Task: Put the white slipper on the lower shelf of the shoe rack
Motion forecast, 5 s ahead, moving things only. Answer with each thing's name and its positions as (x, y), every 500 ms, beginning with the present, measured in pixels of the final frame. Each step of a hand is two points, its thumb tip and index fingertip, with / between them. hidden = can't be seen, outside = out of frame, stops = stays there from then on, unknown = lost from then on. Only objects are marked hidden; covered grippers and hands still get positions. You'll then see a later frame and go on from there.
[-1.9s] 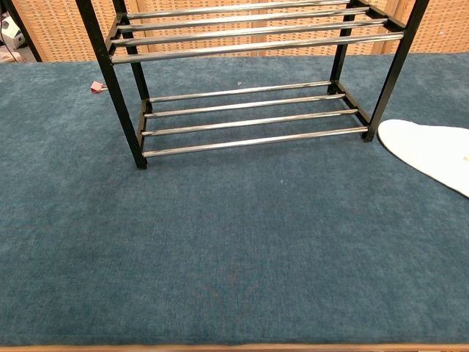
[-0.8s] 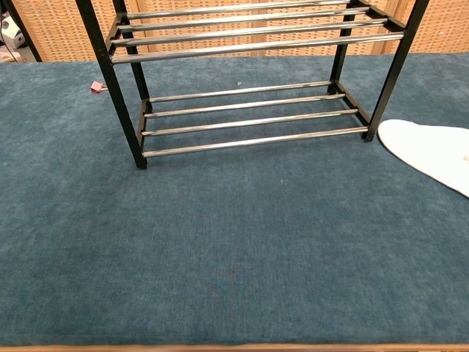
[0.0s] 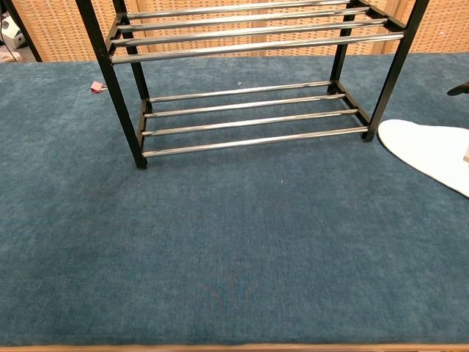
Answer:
white slipper: (447, 157) (447, 157) (447, 157) (445, 154) (441, 148) (443, 145) (451, 146) (450, 162) (411, 162) (370, 161) (336, 160)
five-fingered robot hand: (468, 164)/(448, 94) (463, 166)/(441, 96) (454, 165)/(435, 96) (449, 158)/(430, 100) (447, 140)/(434, 111) (455, 128)/(444, 118) (466, 126)/(455, 116) (457, 131)/(444, 121) (417, 133)/(399, 122) (377, 129)/(360, 118) (340, 127)/(325, 116)

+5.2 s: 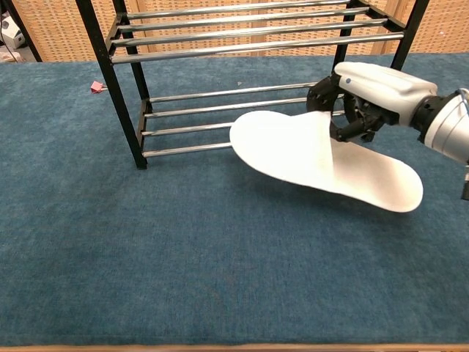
white slipper: (323, 160) (303, 155) (300, 147) (301, 137) (305, 130) (301, 117) (306, 111) (313, 110) (317, 110) (312, 112) (304, 115)
five-fingered robot hand: (325, 126)/(311, 116) (303, 124)/(290, 113) (300, 119)/(290, 106) (302, 109)/(293, 98) (308, 100)/(300, 90) (306, 90)/(301, 78) (311, 84)/(307, 73) (317, 84)/(314, 73) (317, 83)/(313, 72) (309, 82)/(305, 68) (300, 87)/(298, 64)

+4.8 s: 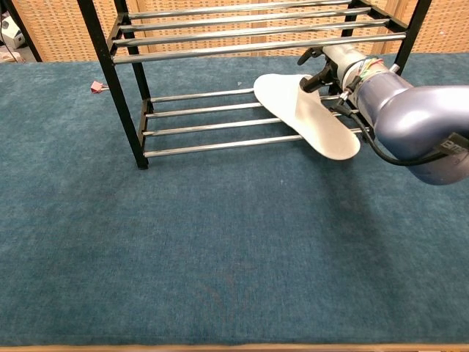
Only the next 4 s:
five-fingered robot hand: (301, 83)/(298, 64) (298, 93)/(298, 63) (299, 95)/(297, 64) (306, 99)/(301, 66) (316, 106)/(307, 72) (329, 131)/(310, 96) (364, 172)/(328, 143) (419, 161)/(382, 139) outside

